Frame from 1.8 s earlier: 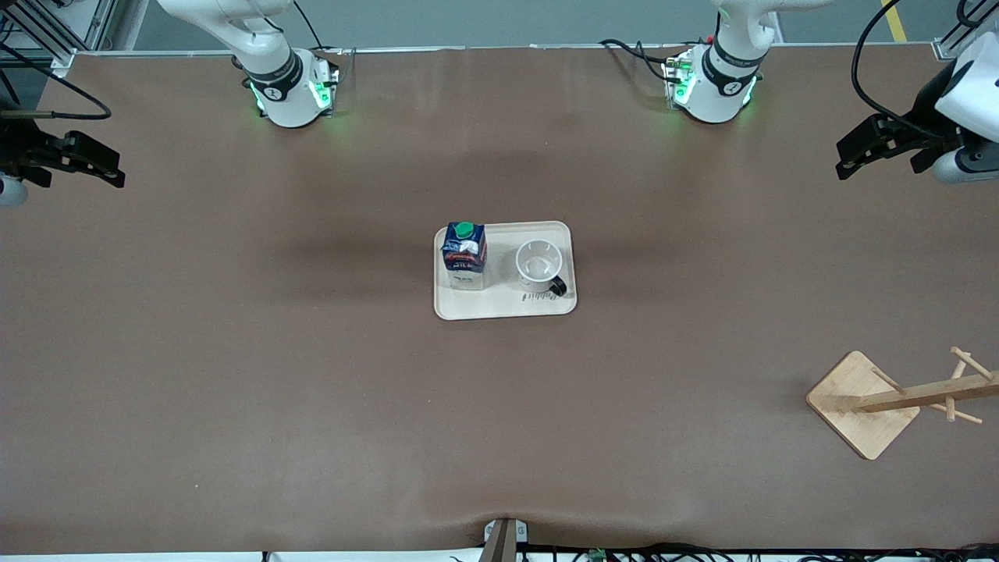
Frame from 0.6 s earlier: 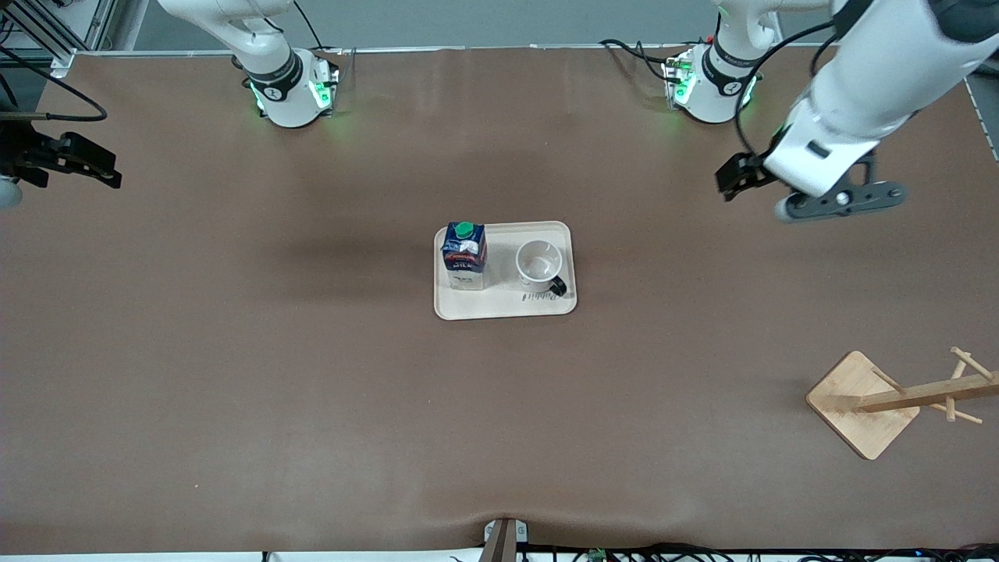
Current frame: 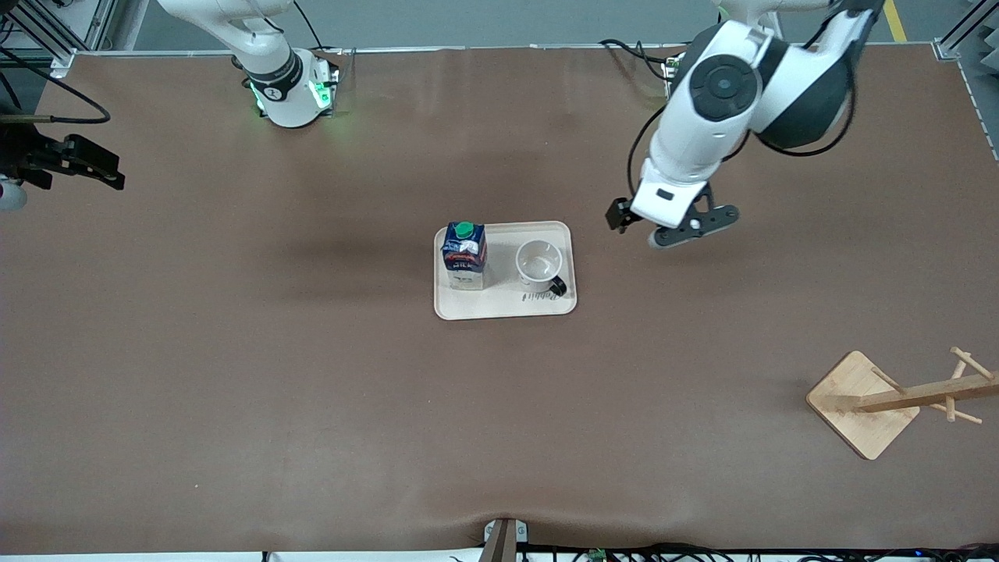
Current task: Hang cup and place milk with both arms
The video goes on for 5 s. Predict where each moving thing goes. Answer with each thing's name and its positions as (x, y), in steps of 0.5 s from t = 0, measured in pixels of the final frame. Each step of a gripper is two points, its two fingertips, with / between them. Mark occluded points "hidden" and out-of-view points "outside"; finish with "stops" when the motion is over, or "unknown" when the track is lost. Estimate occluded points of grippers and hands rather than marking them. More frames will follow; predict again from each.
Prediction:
blue and white milk carton: (464, 254) (464, 254) (464, 254) (464, 254) (464, 254) (464, 254) (464, 256) (457, 260) (384, 266) (262, 275) (212, 280)
white smiley mug: (540, 265) (540, 265) (540, 266) (542, 271) (545, 277) (598, 286) (684, 295) (784, 299) (859, 297) (908, 297) (930, 305)
robot's left gripper: (622, 228)/(669, 212) (562, 239)/(601, 221) (542, 258)/(567, 244) (545, 260)/(550, 257) (562, 270)/(564, 269) (621, 284)/(623, 283) (710, 293)/(712, 293) (817, 302)/(820, 302) (897, 306)/(900, 307) (937, 301)/(940, 302) (959, 316)/(961, 316)
robot's right gripper: (52, 182)/(119, 183) (60, 190)/(126, 191) (94, 224)/(154, 225) (142, 257)/(195, 258) (228, 254)/(274, 261) (357, 245)/(402, 256) (440, 234)/(483, 245) (446, 242)/(479, 249) (368, 244)/(404, 256) (212, 268)/(244, 278) (168, 270)/(196, 277)

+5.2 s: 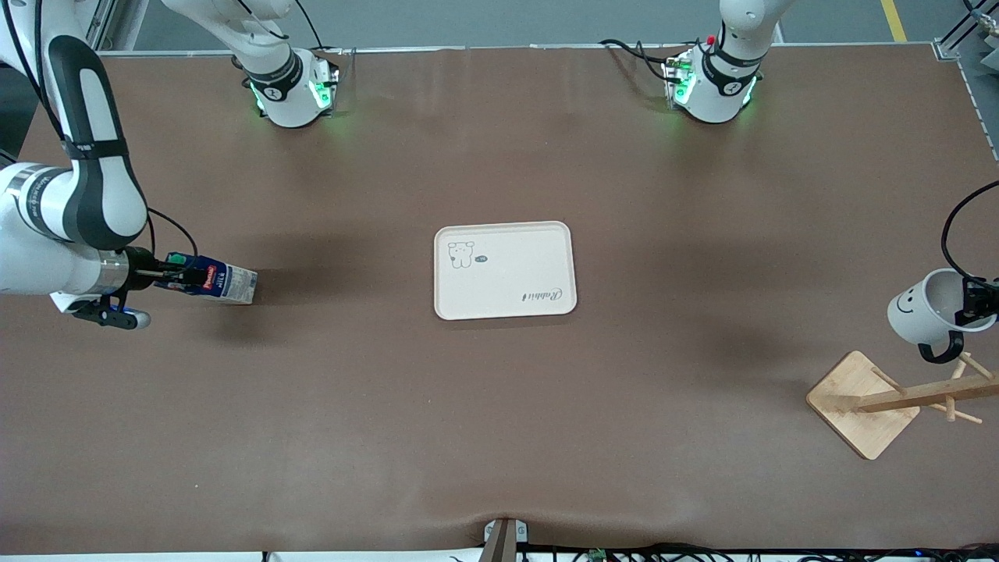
white smiley mug: (935, 311) (943, 318) (941, 333) (937, 349) (931, 373) (935, 362) (936, 357) (934, 368) (935, 361) (934, 368) (935, 358)
robot's left gripper: (959, 320)/(962, 320) (969, 327)/(972, 328) (980, 334)/(989, 336) (959, 324)/outside (919, 295)/(979, 294) (894, 274)/(956, 267) (875, 257)/(940, 252) (837, 207)/(903, 203) (819, 177)/(884, 174) (828, 171)/(894, 167) (836, 174)/(901, 169)
robot's right gripper: (177, 269)/(205, 275) (167, 267)/(205, 275) (152, 266)/(192, 274) (152, 257)/(195, 263) (60, 224)/(117, 225) (43, 186)/(105, 185) (43, 167)/(109, 162) (35, 168)/(101, 164) stops

